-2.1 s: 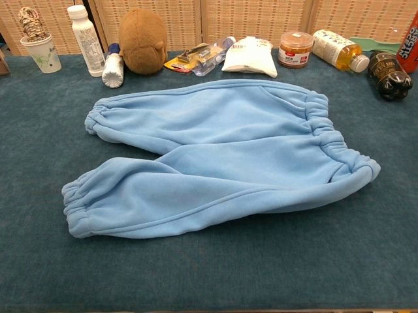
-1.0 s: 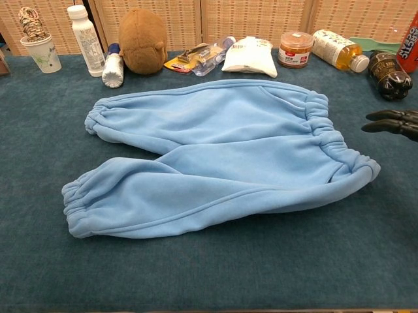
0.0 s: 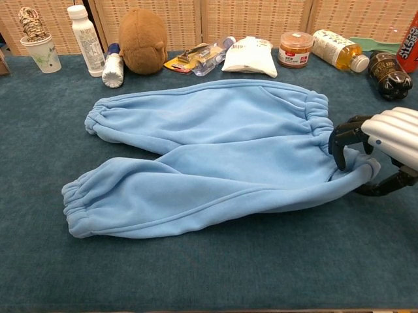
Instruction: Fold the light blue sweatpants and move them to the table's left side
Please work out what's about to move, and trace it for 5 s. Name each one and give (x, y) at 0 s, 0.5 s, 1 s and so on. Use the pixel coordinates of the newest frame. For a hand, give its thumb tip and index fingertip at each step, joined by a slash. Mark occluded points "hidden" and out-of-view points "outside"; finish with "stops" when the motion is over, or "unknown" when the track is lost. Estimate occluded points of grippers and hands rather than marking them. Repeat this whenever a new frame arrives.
light blue sweatpants: (220, 156) (219, 157) (219, 157) (220, 157) (221, 155) (223, 151) (221, 150) (210, 134) (201, 111) (201, 111) (204, 107)
left robot hand: outside (0, 182)/(11, 107) (16, 218)/(71, 134) (56, 243)/(113, 158) (84, 236)/(132, 172) (95, 209)/(118, 188) (93, 186)/(109, 181) (72, 122)/(88, 116) (66, 71)/(77, 61) (86, 70)/(95, 61) (95, 73)/(101, 63)
right robot hand: (353, 189)/(342, 170) (350, 184)/(347, 170) (349, 185)/(344, 170) (349, 184)/(346, 169) (351, 184)/(348, 168) (351, 183)/(349, 167) (350, 181)/(347, 165) (340, 158)/(338, 138) (318, 108)/(323, 92) (295, 103)/(296, 85) (292, 93)/(292, 76)

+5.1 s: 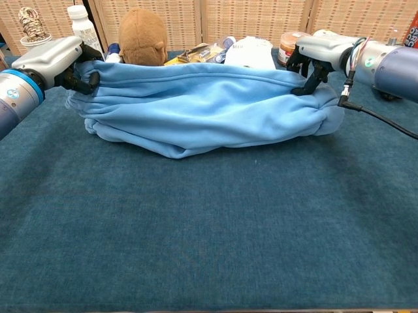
light blue sweatpants: (204, 106) (204, 115) (204, 117) (204, 117) (204, 117) (203, 117) (211, 118) (226, 115) (220, 111) (199, 109) (181, 106)
left robot hand: (97, 73)/(103, 63) (98, 78)/(105, 39) (62, 90)/(66, 15) outside outside outside outside outside outside outside outside
right robot hand: (291, 91)/(291, 74) (295, 91)/(280, 40) (321, 92)/(295, 25) (330, 118)/(291, 52) (328, 140)/(285, 83) (315, 137)/(282, 101) (317, 125)/(294, 101) (327, 109)/(305, 83) (288, 88)/(266, 61) (225, 77)/(201, 50) (181, 76)/(152, 43)

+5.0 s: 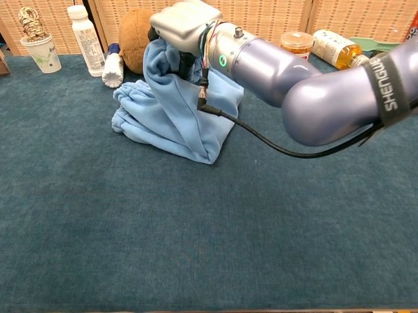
left robot hand: outside outside outside (91, 111)/(140, 38) (111, 118)/(159, 56) (118, 132)/(164, 77) (122, 139)/(165, 83) (131, 139)/(172, 84) (136, 137)/(174, 83) (139, 135)/(170, 89) (138, 129)/(163, 89)
right robot hand: (181, 76)/(152, 43) (160, 78)/(131, 3) (251, 55)/(231, 0) outside outside outside outside outside outside outside outside

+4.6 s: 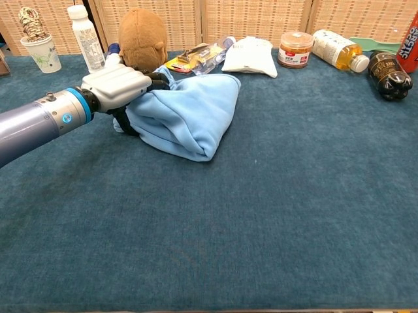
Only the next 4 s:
light blue sweatpants: (178, 110) (177, 109) (160, 100) (111, 76) (52, 89) (34, 116) (32, 121) (32, 126) (32, 128)
left robot hand: (139, 134)/(168, 90) (138, 127)/(162, 89) (119, 105)/(141, 72) (66, 73)/(86, 35) outside outside (0, 143)/(24, 87) (0, 147)/(20, 90) outside

